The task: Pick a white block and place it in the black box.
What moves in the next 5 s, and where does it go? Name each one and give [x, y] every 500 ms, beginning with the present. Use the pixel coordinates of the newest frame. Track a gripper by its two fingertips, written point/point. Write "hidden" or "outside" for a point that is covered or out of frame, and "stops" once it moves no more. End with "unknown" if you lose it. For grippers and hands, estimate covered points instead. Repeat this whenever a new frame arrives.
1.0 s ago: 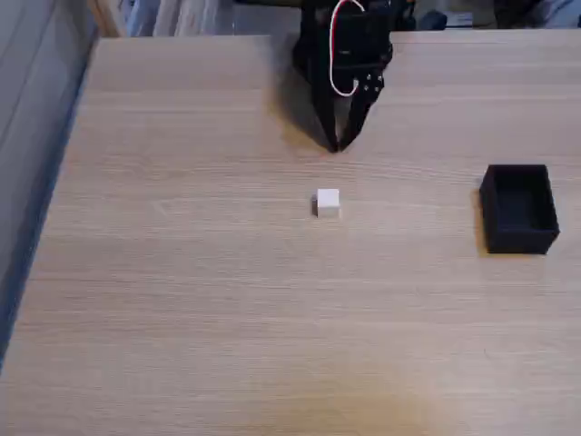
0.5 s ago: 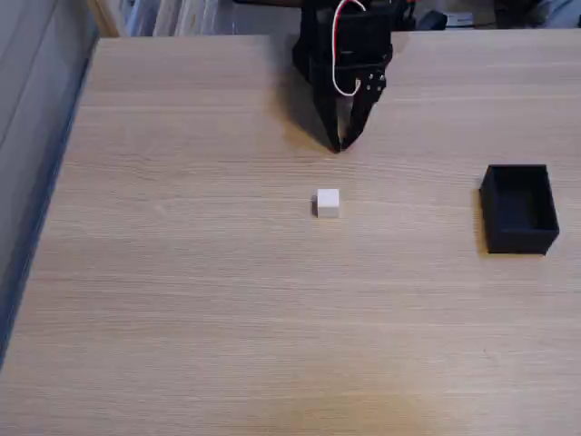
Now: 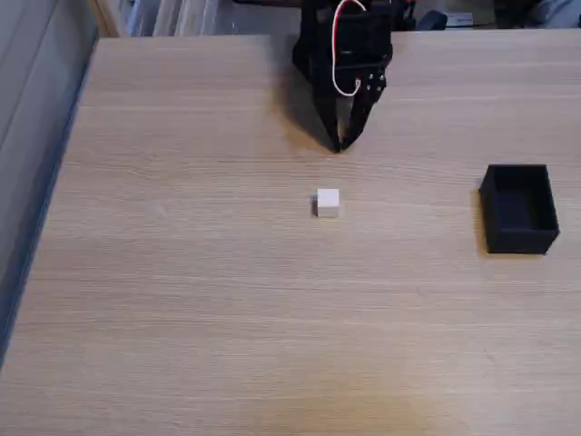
white block: [328, 203] [328, 203] [328, 203] [328, 203] [328, 203] [328, 203] [328, 203] [331, 200] [347, 193] [426, 175] [509, 164]
gripper: [341, 150]/[341, 150] [338, 150]/[338, 150] [330, 151]/[339, 151] [331, 171]/[354, 172] [327, 184]/[355, 184] [312, 198]/[341, 200] [309, 208]/[340, 210] [312, 217]/[333, 218] [333, 207]/[349, 207] [418, 191]/[434, 187] [512, 174]/[527, 167]

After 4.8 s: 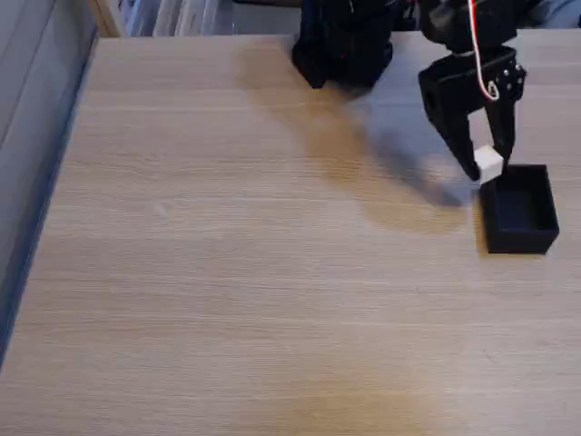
white block: [488, 164] [542, 163] [548, 188] [539, 209] [532, 226] stops
gripper: [481, 182]/[497, 175] [538, 182]/[552, 174] [544, 208]/[558, 199] [517, 211]/[546, 197] [499, 201]/[538, 184] [382, 186]/[432, 178] [329, 165]/[333, 165] [311, 153]/[311, 153] [330, 149]/[330, 149] [341, 149]/[341, 149] unknown

